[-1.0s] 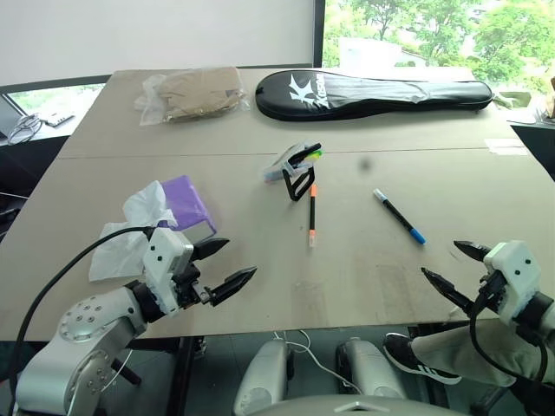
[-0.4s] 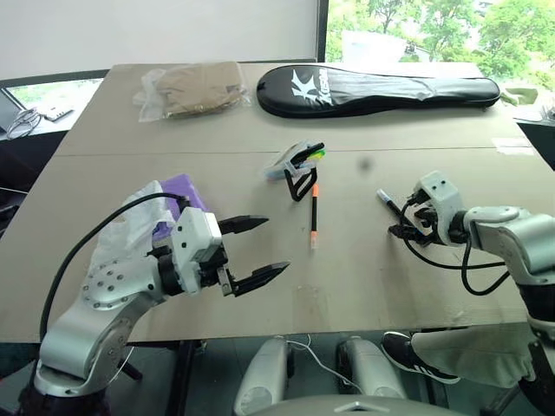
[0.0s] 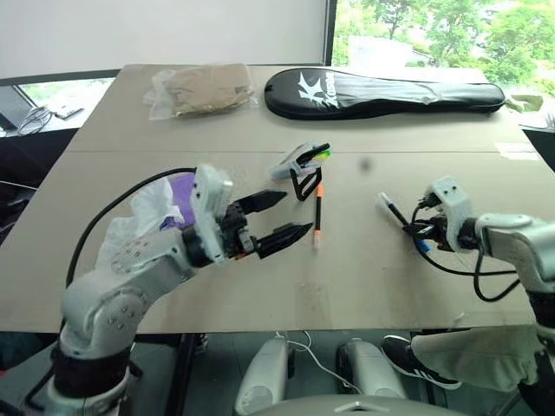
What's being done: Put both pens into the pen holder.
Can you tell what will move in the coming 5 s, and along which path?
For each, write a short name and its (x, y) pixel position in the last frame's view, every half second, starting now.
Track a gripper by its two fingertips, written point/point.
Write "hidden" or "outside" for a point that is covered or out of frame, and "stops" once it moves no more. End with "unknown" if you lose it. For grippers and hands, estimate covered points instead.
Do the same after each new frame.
black pen with blue ends: (405, 223) (339, 194) (314, 151) (310, 151) (307, 151) (309, 145) (303, 151) (289, 162) stops
left gripper: (288, 193)/(313, 224) (346, 172)/(352, 175) (328, 136)/(333, 138) (332, 139)/(340, 143) (333, 139)/(343, 143) (334, 131)/(343, 133) (326, 137)/(336, 140) (304, 133)/(329, 153) (290, 214)/(310, 234) (312, 218)/(324, 223) (304, 224)/(309, 230)
right gripper: (411, 223)/(403, 228) (342, 204)/(338, 210) (373, 202)/(356, 221) (392, 191)/(372, 218) (405, 186)/(382, 218) (408, 185)/(384, 218) (407, 185)/(384, 218) (408, 182)/(385, 217) (439, 205)/(415, 235) (441, 203)/(415, 233) (437, 208)/(410, 238)

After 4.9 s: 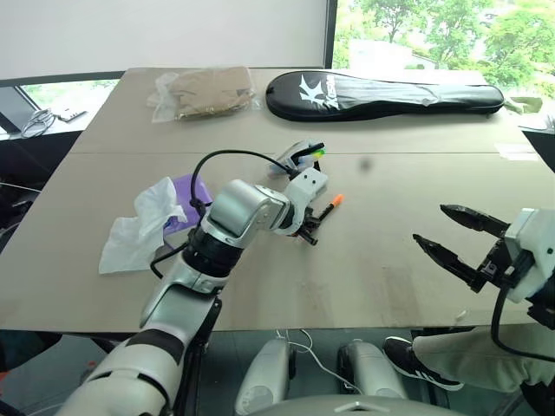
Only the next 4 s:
black pen with orange ends: (319, 219) (275, 244) (278, 241) (331, 128) (361, 117) (344, 124) (325, 143) (307, 148) (310, 148)
left gripper: (314, 219)/(320, 224) (262, 244)/(266, 256) (278, 237)/(284, 244) (332, 120)/(336, 126) (367, 108)/(370, 117) (350, 113)/(354, 123) (328, 125)/(337, 142) (297, 140)/(317, 165) (256, 222)/(274, 241)
right gripper: (440, 205)/(413, 235) (424, 219)/(400, 250) (392, 255)/(382, 297) (410, 214)/(389, 248) (440, 170)/(408, 198) (445, 168)/(413, 196) (443, 169)/(412, 198) (440, 184)/(411, 210) (436, 205)/(412, 231)

